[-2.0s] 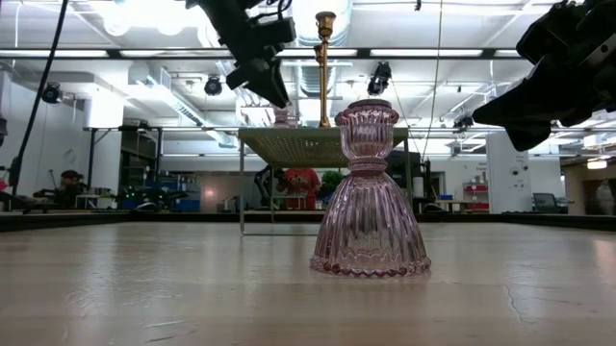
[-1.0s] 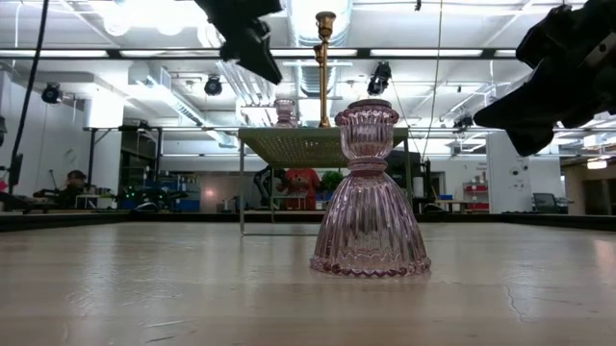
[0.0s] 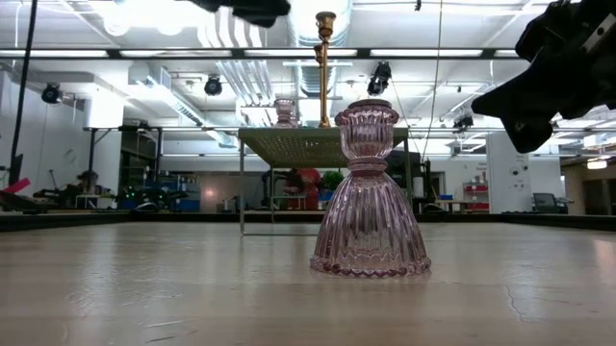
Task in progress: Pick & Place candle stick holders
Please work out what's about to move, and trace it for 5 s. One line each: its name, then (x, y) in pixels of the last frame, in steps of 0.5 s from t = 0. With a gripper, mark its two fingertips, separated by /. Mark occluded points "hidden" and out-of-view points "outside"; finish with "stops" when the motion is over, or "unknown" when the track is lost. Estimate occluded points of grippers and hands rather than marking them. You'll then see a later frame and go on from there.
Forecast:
pink ribbed glass candlestick holder: (370, 195) (370, 195) (370, 195) (357, 196) (358, 192) (333, 148) (281, 79) (279, 93) (278, 106) stops
robot's left gripper: (289, 9)/(273, 3) (335, 56)/(316, 53) (365, 97)/(340, 100) (358, 123)/(334, 129) (351, 141)/(344, 144) (315, 132)/(311, 133) (269, 36)/(266, 37) (266, 39)/(265, 40) (269, 77)/(268, 77) (273, 87)/(271, 88) (272, 86)/(271, 87)
robot's right gripper: (472, 109)/(472, 109) (473, 115)/(473, 115) (473, 118)/(473, 118) (473, 120)/(473, 120) (472, 121)/(472, 121) (472, 121)/(472, 121) stops

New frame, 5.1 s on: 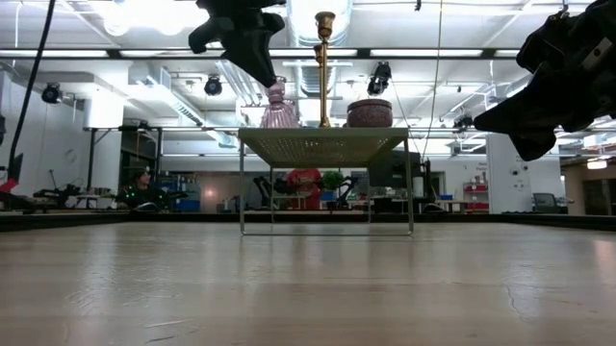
robot's left gripper: (272, 86)/(270, 87) (276, 85)/(272, 87) (280, 82)/(276, 84) (280, 82)/(276, 84) (281, 67)/(274, 71) (241, 63)/(239, 62) (213, 65)/(213, 65) (196, 52)/(196, 52) (193, 59)/(193, 59) (171, 70)/(171, 70) (149, 80)/(149, 80)
robot's right gripper: (474, 126)/(474, 126) (474, 126)/(474, 126) (474, 126)/(474, 126) (474, 126)/(474, 126) (474, 126)/(474, 126) (473, 125)/(473, 125) (467, 104)/(467, 104) (490, 57)/(490, 57) (502, 69)/(502, 69) (505, 70)/(505, 70) (504, 73)/(504, 73)

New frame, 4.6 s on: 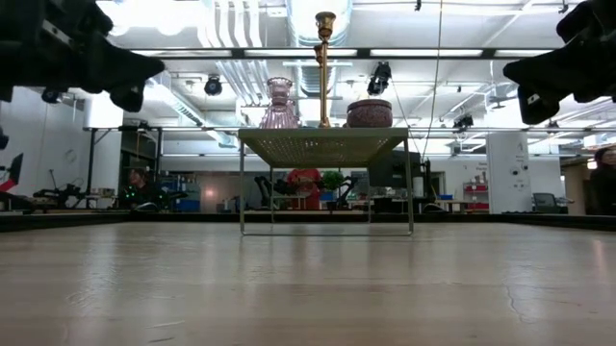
robot's left gripper: (166, 77)/(166, 77) (146, 81)/(146, 81) (151, 94)/(150, 93) stops

